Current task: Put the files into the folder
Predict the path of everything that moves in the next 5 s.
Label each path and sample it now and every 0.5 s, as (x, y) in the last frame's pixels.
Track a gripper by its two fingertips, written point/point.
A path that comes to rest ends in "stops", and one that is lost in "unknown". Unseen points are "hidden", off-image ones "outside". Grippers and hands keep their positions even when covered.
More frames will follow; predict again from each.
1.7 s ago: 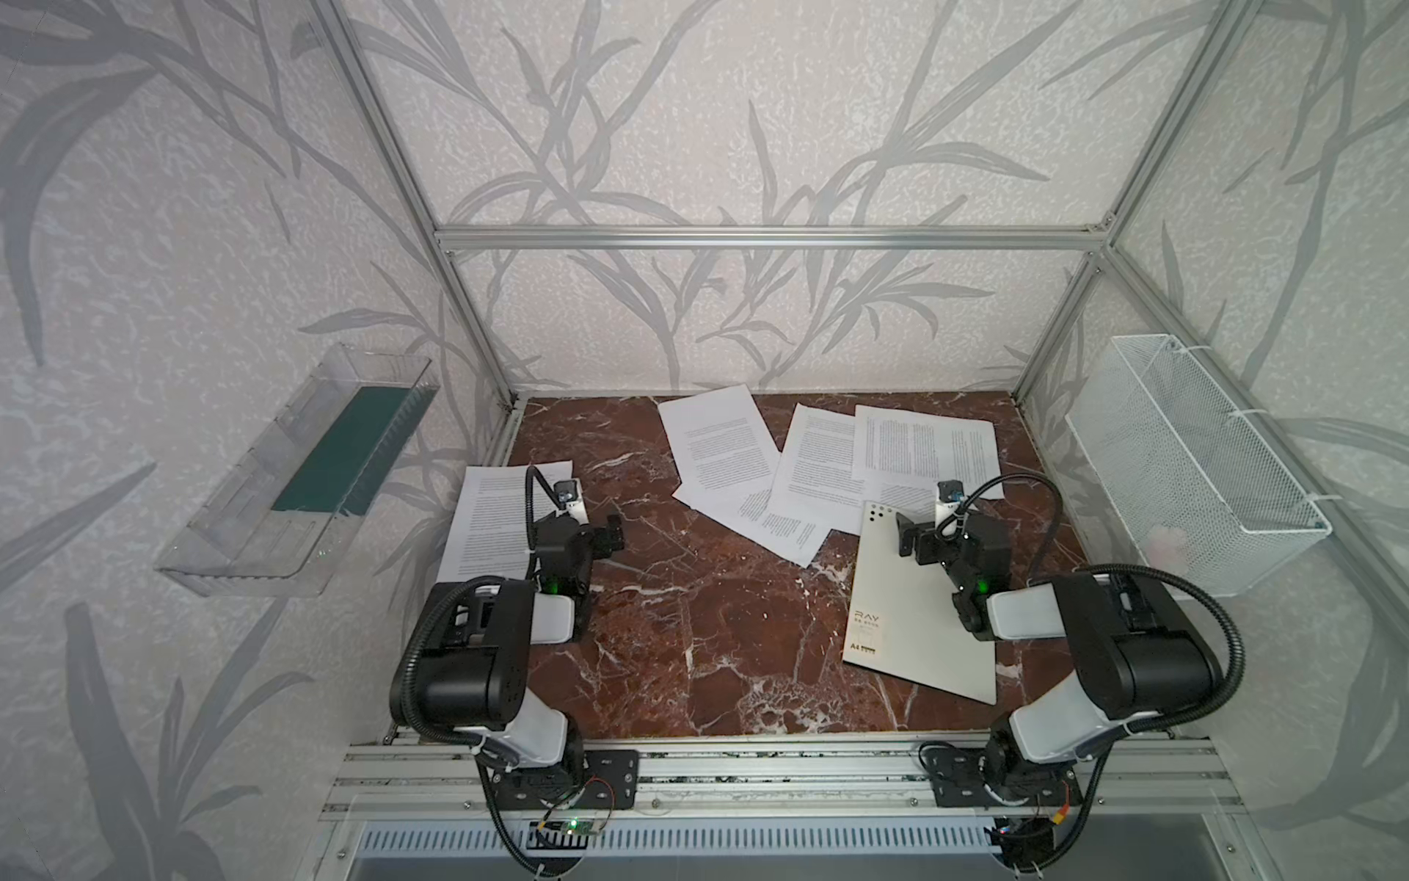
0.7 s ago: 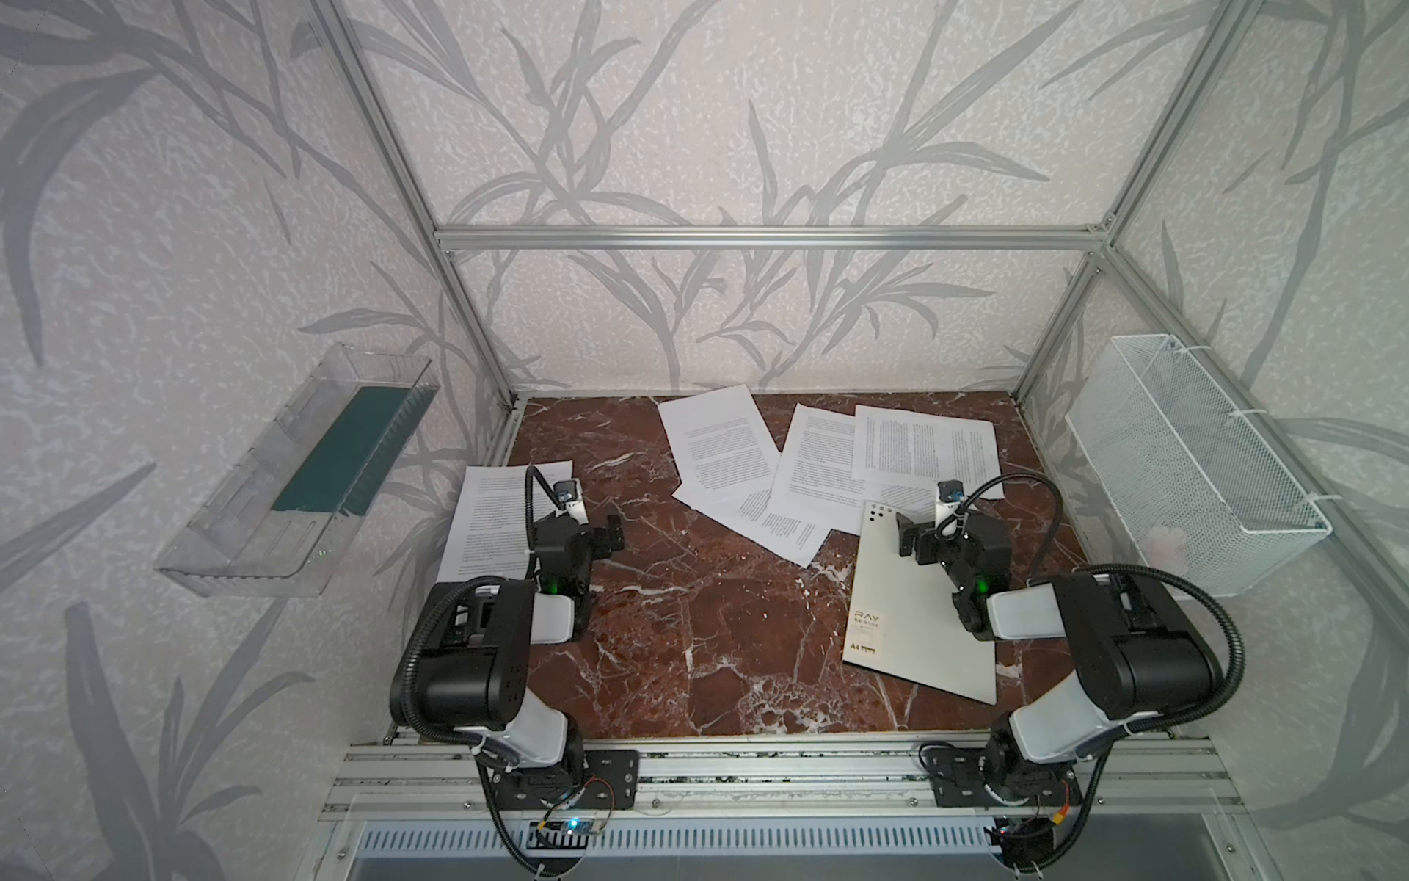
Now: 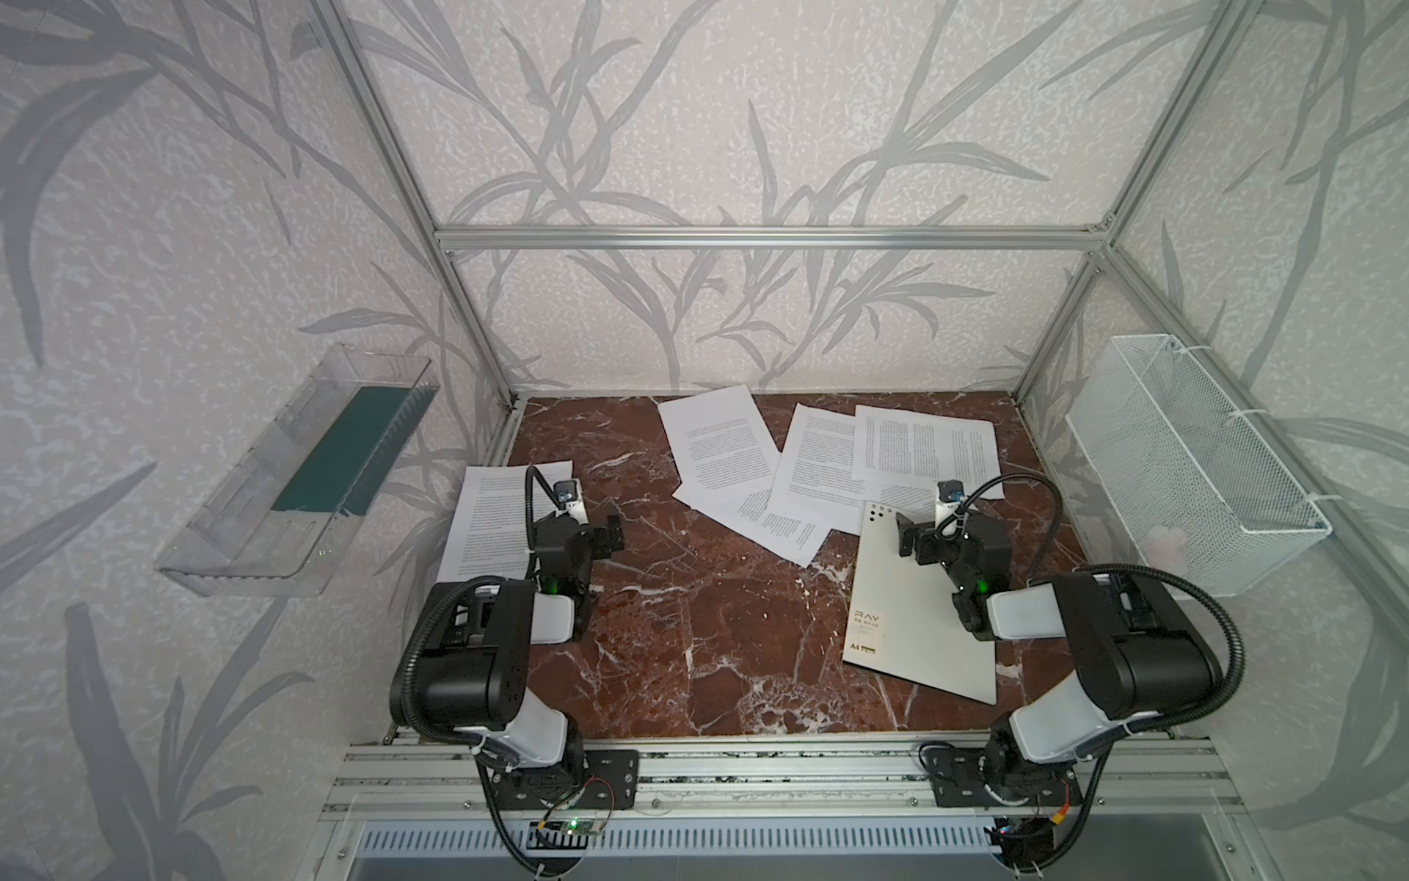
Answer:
cream folder with black interior: (922, 599) (922, 599) (922, 599) (922, 599) (922, 599) (922, 599) (922, 599) (922, 599) (917, 597) (899, 590) (878, 584)
robot's left gripper: (555, 513)/(608, 507) (555, 513)/(608, 507) (555, 513)/(608, 507) (555, 513)/(608, 507) (555, 513)/(608, 507) (588, 442)/(640, 428) (725, 517)/(753, 496) (818, 546)/(853, 546) (840, 574)/(869, 578) (817, 551)/(842, 551) (816, 552)/(840, 553)
robot's right gripper: (900, 515)/(950, 507) (900, 515)/(950, 507) (900, 515)/(950, 507) (900, 515)/(950, 507) (900, 516)/(950, 508) (910, 488)/(968, 485) (943, 525)/(987, 556) (983, 565)/(1025, 609) (963, 579)/(1000, 623) (911, 558)/(947, 593) (897, 549)/(935, 578)

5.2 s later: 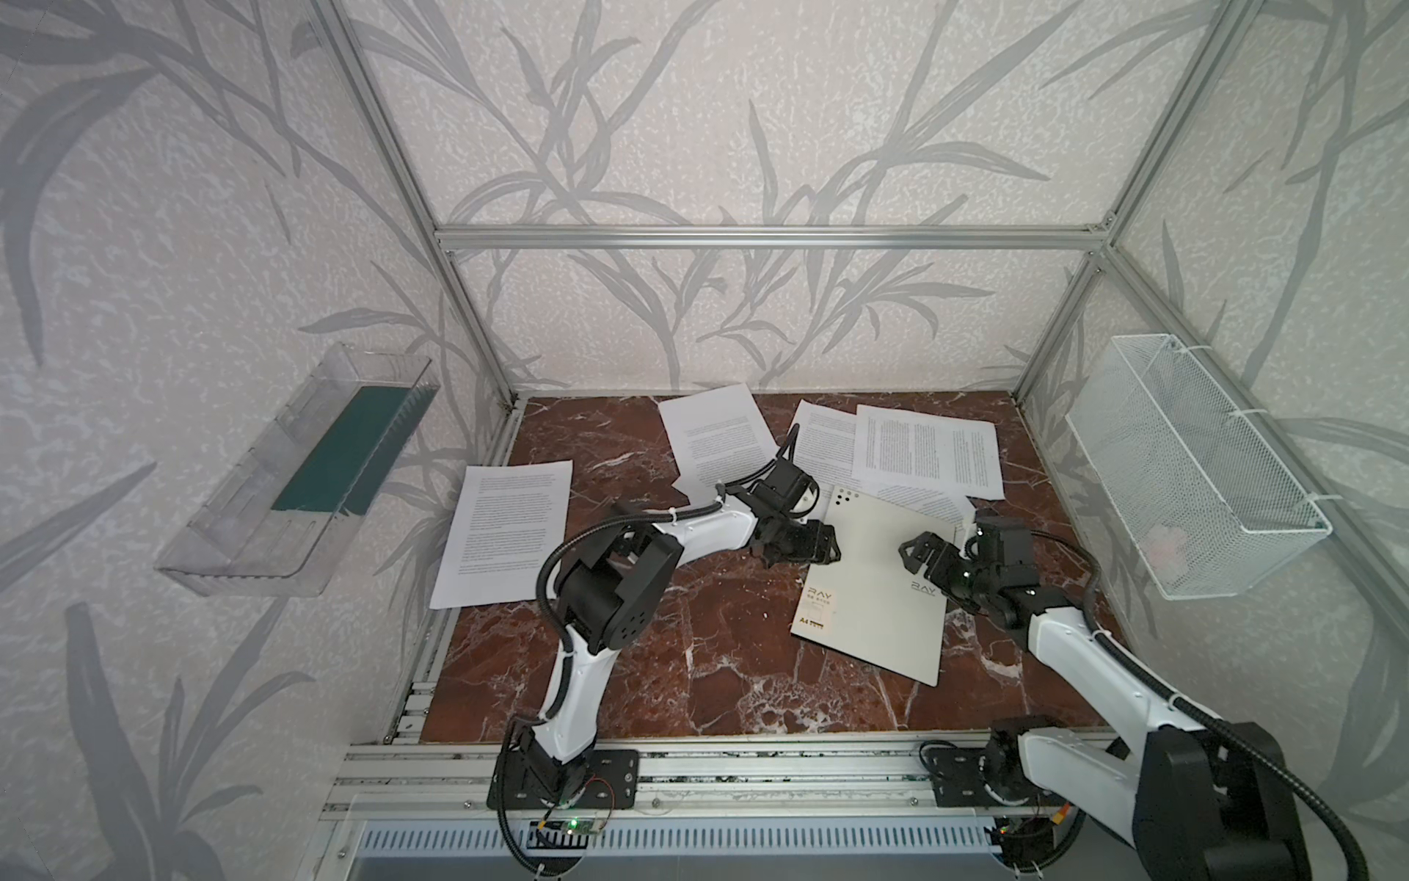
cream folder with black interior: (878, 584) (878, 584) (865, 575) (858, 571) (855, 567) (856, 561) (861, 552) (864, 550) stops
robot's left gripper: (805, 554)/(840, 556) (760, 595)/(804, 585) (785, 631)/(819, 613) (787, 632)/(816, 612) (797, 625)/(817, 606) (805, 610)/(811, 602) (818, 592)/(818, 591) stops
robot's right gripper: (902, 549)/(942, 578) (909, 561)/(952, 592) (893, 559)/(931, 591) (883, 563)/(919, 593) (882, 563)/(919, 593) (881, 565)/(918, 595) (899, 562)/(942, 586) (889, 564)/(928, 589) (888, 560)/(923, 590) (894, 560)/(916, 581) (914, 554)/(915, 556)

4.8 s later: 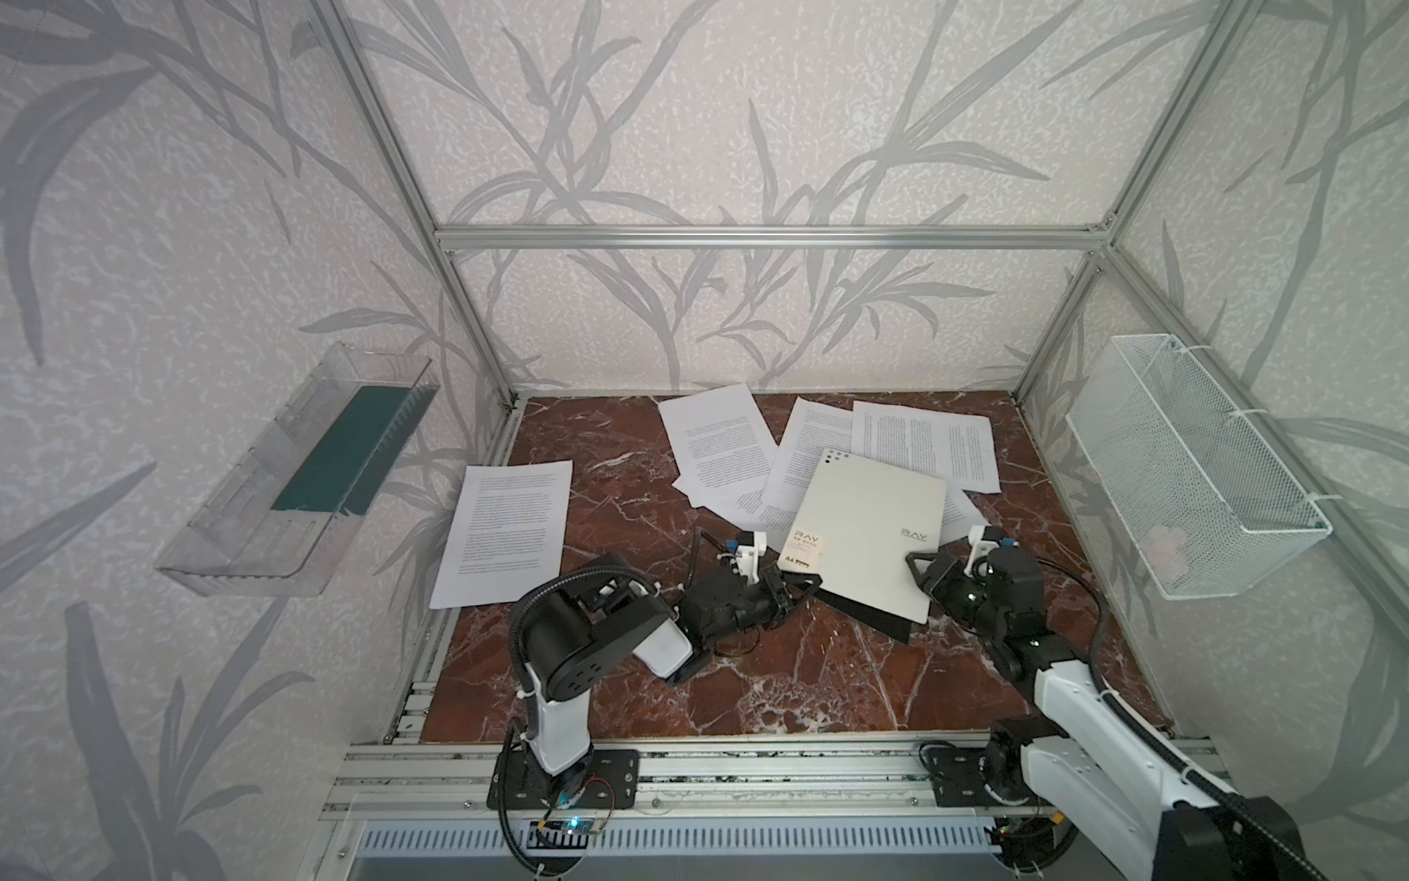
cream folder with black interior: (867, 544) (875, 548) (882, 551) (886, 555) (887, 557) (881, 559) (870, 562) (854, 566) (854, 559) (858, 563) (848, 570)
printed white sheet: (755, 500) (755, 500) (755, 500) (755, 500) (758, 497) (768, 487) (782, 474) stops
robot's left gripper: (820, 581)/(820, 581) (818, 600)/(830, 588) (775, 580)/(807, 576) (747, 533)/(789, 523) (766, 525)/(806, 517) (780, 499)/(818, 491) (761, 476)/(802, 470) (685, 528)/(731, 523) (665, 567)/(712, 566) (675, 568)/(719, 568) (617, 534)/(664, 534)
robot's right gripper: (907, 557)/(918, 569) (917, 545)/(918, 546) (918, 540)/(919, 541) (919, 544)/(920, 545) (919, 550)/(920, 551) (921, 554)/(922, 554) (894, 552)/(896, 552) (860, 548)/(862, 548) (851, 537)/(859, 536) (801, 540)/(832, 537) (641, 575)/(688, 555)

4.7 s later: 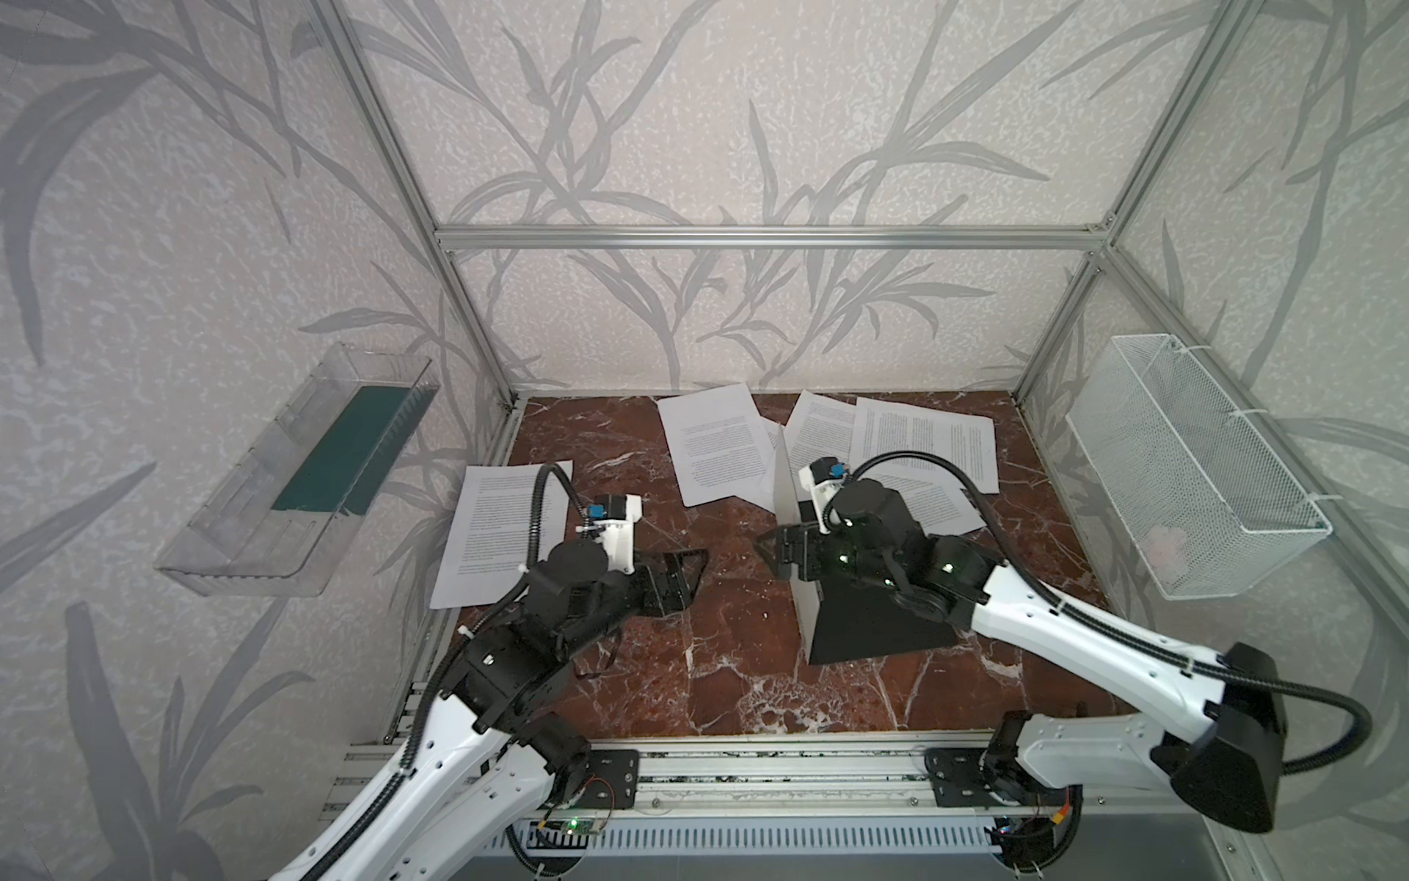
cream folder with black interior: (859, 566) (840, 573) (822, 579) (804, 586) (804, 584) (804, 584) (804, 584) (804, 579) (801, 577) (788, 566) (788, 566)
robot's left gripper: (661, 552)/(705, 551) (611, 542)/(660, 541) (691, 602)/(734, 599) (715, 627)/(754, 622) (720, 618)/(758, 614) (716, 616)/(754, 613) (713, 616)/(752, 613) (710, 615)/(749, 612) (703, 606)/(744, 603) (697, 603)/(739, 600) (680, 602)/(724, 596)
robot's right gripper: (751, 545)/(795, 536) (631, 576)/(677, 557) (774, 540)/(810, 539) (809, 593)/(825, 592) (810, 600)/(819, 600) (816, 600)/(823, 600) (810, 597)/(816, 597) (812, 595)/(813, 595) (815, 593)/(816, 593) (809, 582)/(811, 582) (807, 572)/(809, 572)

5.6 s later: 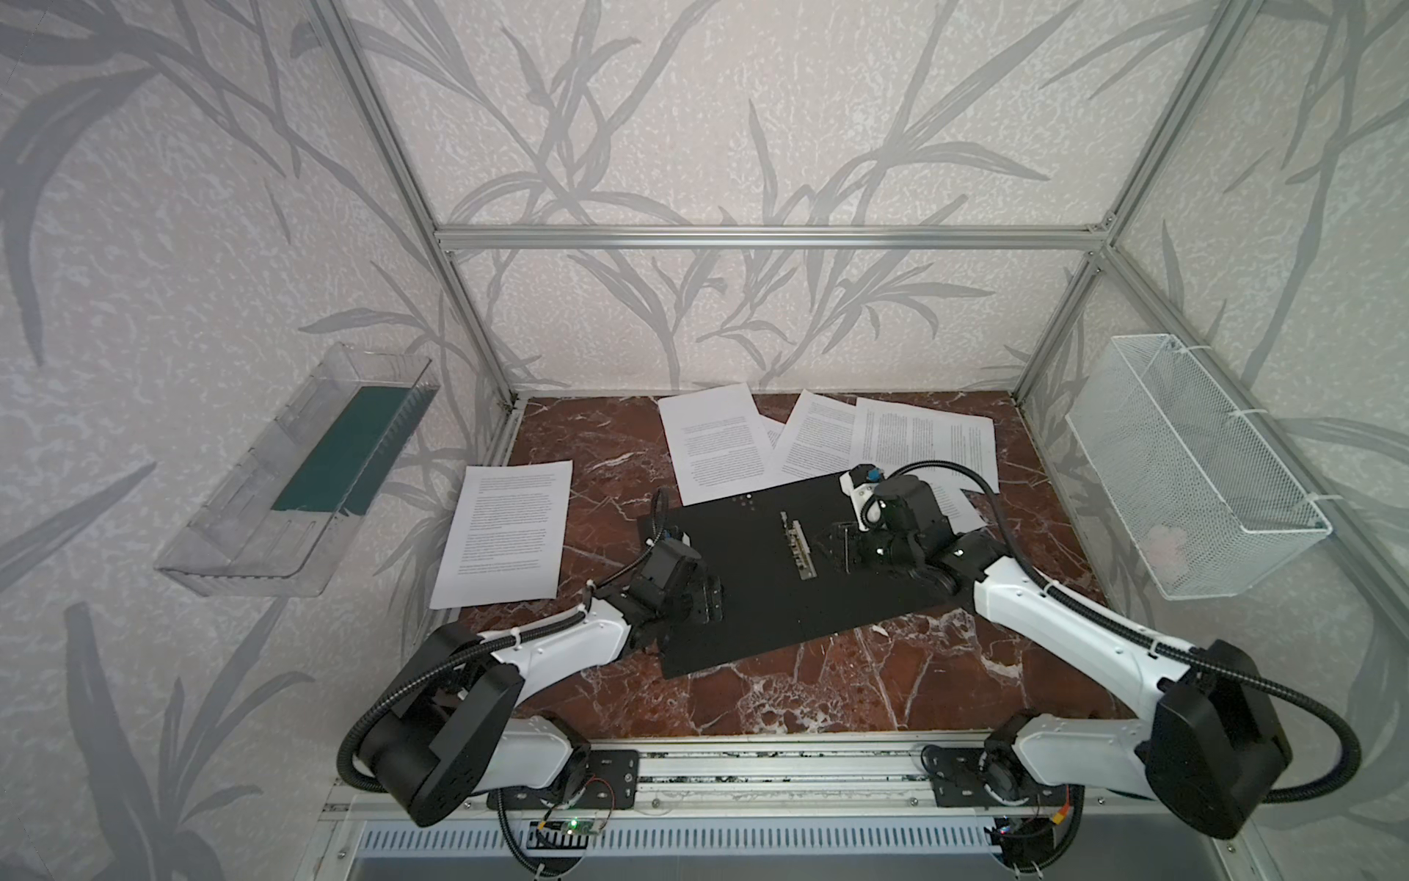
printed white sheet: (504, 533) (504, 533) (504, 533) (504, 533) (504, 533) (504, 533) (508, 530) (532, 519) (565, 522) (575, 513) (601, 492)
robot's left gripper: (675, 602)/(720, 596) (671, 602)/(716, 594) (588, 570)/(636, 543) (557, 580)/(603, 548) (559, 586)/(600, 551) (540, 555)/(579, 518) (530, 563)/(560, 522) (585, 531)/(610, 496) (583, 544)/(612, 509) (562, 559)/(588, 522) (576, 520)/(597, 486)
robot's right gripper: (813, 543)/(836, 540) (798, 568)/(839, 561) (791, 591)/(835, 575) (793, 582)/(837, 567) (789, 590)/(832, 571) (751, 590)/(791, 569) (722, 587)/(761, 567) (734, 585)/(773, 563) (740, 587)/(779, 566) (681, 573)/(720, 550) (642, 525)/(678, 503)

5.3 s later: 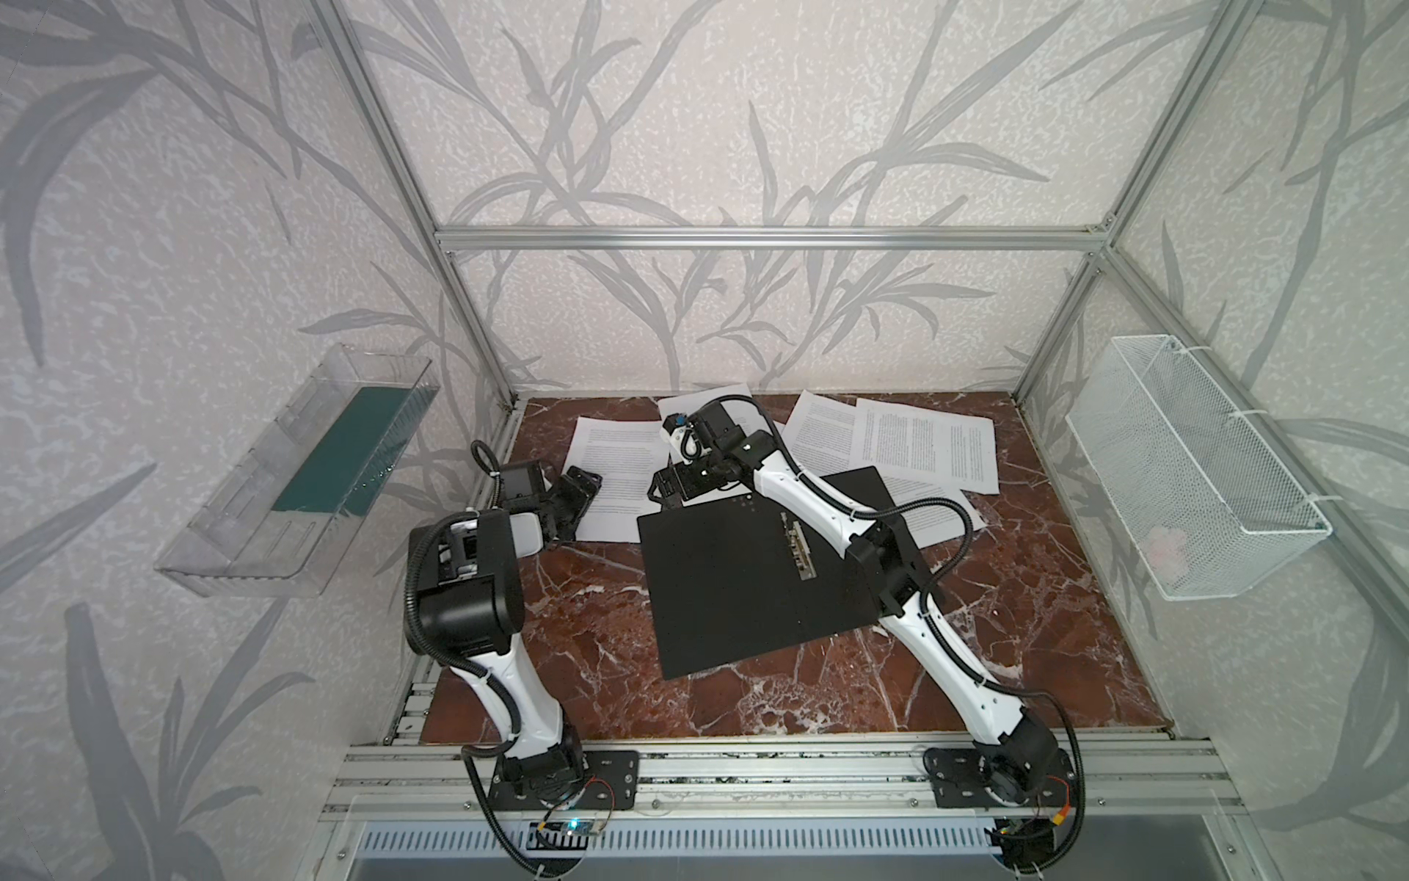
printed white sheet: (619, 478) (621, 478) (625, 476) (623, 474) (623, 474) (630, 472) (644, 466) (654, 460) (664, 457) (672, 455) (674, 449)
robot's left gripper: (580, 513)/(600, 479) (583, 513)/(601, 479) (596, 513)/(615, 480) (596, 513)/(616, 480) (597, 512)/(616, 480) (601, 510)/(621, 478) (625, 498)/(648, 469) (627, 497)/(651, 469) (647, 493)/(674, 467) stops
robot's right gripper: (648, 496)/(684, 480) (648, 492)/(685, 486) (643, 475)/(679, 477) (642, 475)/(669, 475) (644, 478)/(669, 475) (660, 445)/(692, 446) (669, 448)/(701, 453) (680, 436)/(713, 444) (683, 437)/(718, 444) (686, 457)/(712, 457) (696, 458)/(705, 459)

